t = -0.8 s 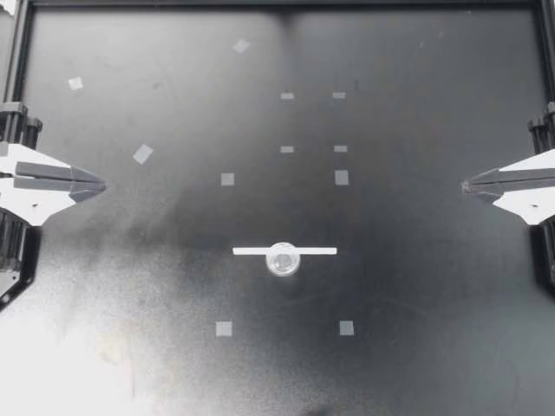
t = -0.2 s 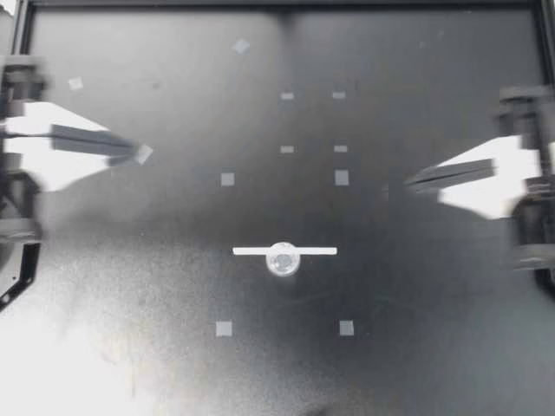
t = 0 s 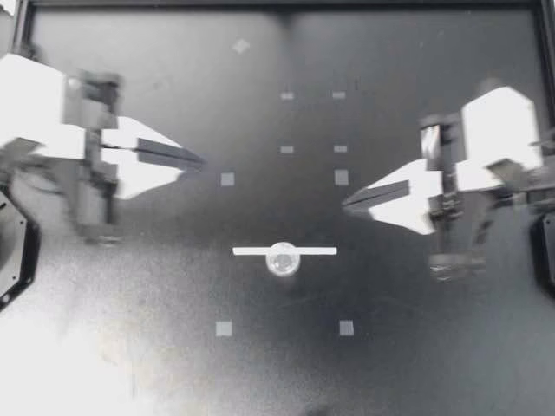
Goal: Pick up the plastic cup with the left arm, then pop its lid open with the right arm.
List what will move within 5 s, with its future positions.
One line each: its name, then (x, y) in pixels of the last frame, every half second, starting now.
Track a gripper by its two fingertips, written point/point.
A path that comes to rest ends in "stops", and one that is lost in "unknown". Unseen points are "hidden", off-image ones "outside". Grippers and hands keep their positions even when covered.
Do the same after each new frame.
clear plastic cup: (283, 259) (283, 259) (283, 259) (283, 259) (283, 259) (281, 260) (278, 261) (280, 253) (274, 226) (263, 203) (270, 208)
clear round plastic lid: (283, 259) (283, 259) (283, 259) (283, 259) (283, 259) (284, 260) (287, 261) (288, 253) (279, 225) (246, 195) (207, 184)
robot's left gripper: (198, 161)/(198, 161) (243, 192)/(243, 194) (247, 202)/(250, 231) (251, 224)/(252, 255) (256, 225)/(259, 273) (267, 236)/(269, 283) (277, 238)/(279, 282) (277, 251)/(278, 268) (266, 202)/(266, 223) (262, 192)/(263, 214) (269, 199)/(270, 220)
robot's right gripper: (354, 200)/(354, 200) (311, 237)/(311, 237) (299, 247)/(299, 247) (294, 252)/(294, 252) (290, 253)/(290, 253) (292, 253)/(292, 252) (292, 252)/(292, 252) (300, 248)/(300, 248) (337, 230)/(341, 214) (302, 206)/(292, 199) (309, 203)/(292, 198)

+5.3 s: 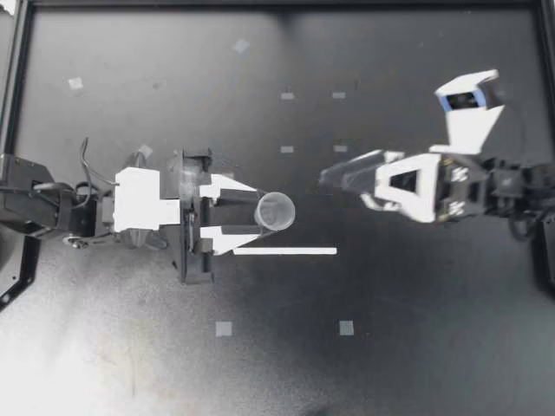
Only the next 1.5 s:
robot's right gripper: (368, 177)/(332, 171) (373, 171)/(340, 161) (370, 172)/(339, 162) (351, 226)/(345, 164)

